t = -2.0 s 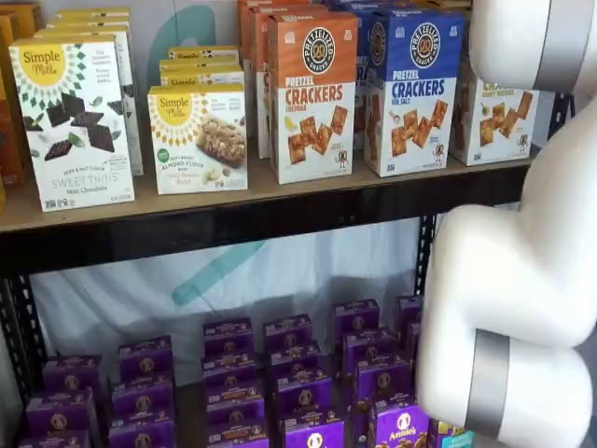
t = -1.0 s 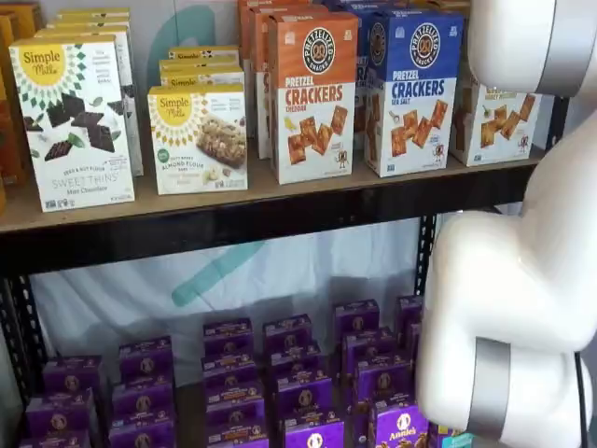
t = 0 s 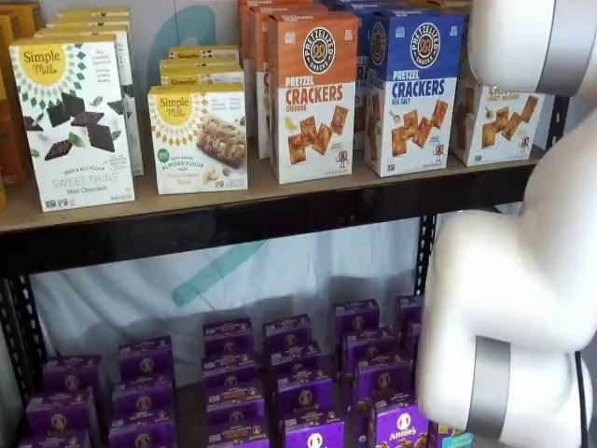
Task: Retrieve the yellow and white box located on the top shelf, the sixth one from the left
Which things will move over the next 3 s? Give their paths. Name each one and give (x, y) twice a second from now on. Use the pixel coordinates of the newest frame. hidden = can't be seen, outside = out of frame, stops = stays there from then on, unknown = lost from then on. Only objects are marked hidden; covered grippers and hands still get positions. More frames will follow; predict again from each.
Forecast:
yellow and white pretzel cracker box: (505, 84) (503, 82) (506, 79) (517, 81) (527, 93) (522, 112) (509, 127)

